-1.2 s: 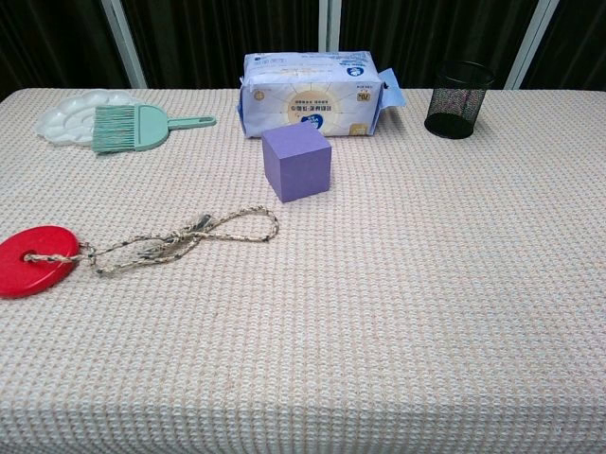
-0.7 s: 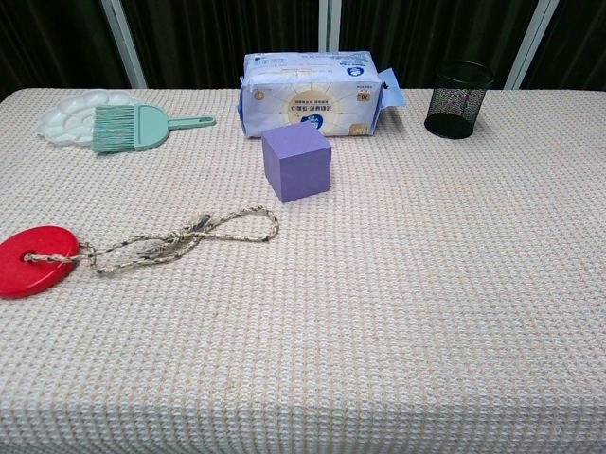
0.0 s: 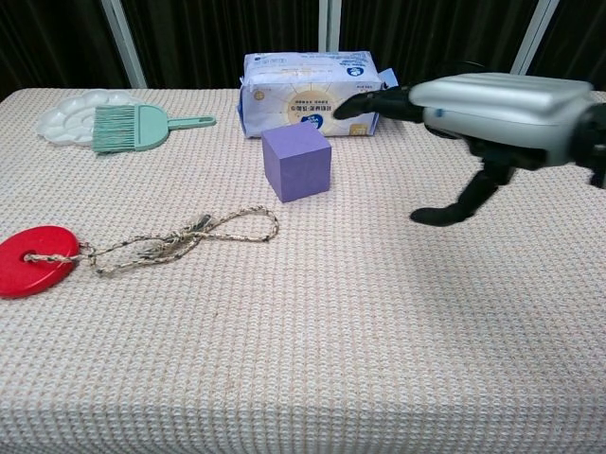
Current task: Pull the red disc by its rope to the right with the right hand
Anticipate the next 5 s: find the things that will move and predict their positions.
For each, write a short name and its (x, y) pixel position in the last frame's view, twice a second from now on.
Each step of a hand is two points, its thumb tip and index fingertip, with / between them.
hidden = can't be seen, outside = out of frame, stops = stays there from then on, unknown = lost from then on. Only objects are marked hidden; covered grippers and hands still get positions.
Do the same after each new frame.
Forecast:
red disc: (31, 261) (31, 261) (31, 261) (31, 261) (31, 261) (31, 261) (31, 261) (33, 261) (43, 258) (121, 245) (276, 230)
beige speckled rope: (163, 242) (163, 242) (163, 242) (163, 242) (163, 242) (163, 242) (166, 242) (170, 238) (182, 222) (253, 191) (411, 166)
right robot hand: (412, 217)/(335, 115) (263, 232)/(198, 155) (229, 246)/(169, 177) (189, 264)/(136, 198) (183, 253)/(149, 219) (190, 249)/(173, 234) (195, 245)/(186, 237) (199, 238)/(194, 232) (212, 210)/(206, 205) (277, 176)/(270, 170) (440, 148)/(431, 142)

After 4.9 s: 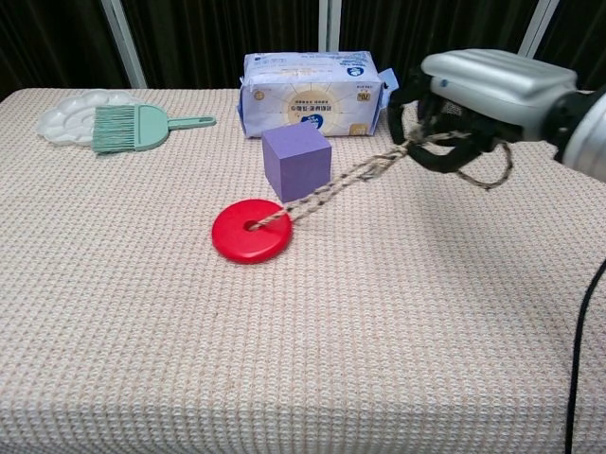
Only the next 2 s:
red disc: (252, 231) (369, 227) (454, 225) (484, 224) (484, 224)
beige speckled rope: (383, 166) (517, 168) (582, 170) (585, 171) (559, 189)
right robot hand: (408, 149)/(399, 143) (559, 146)/(548, 140) outside outside (585, 178)/(568, 145)

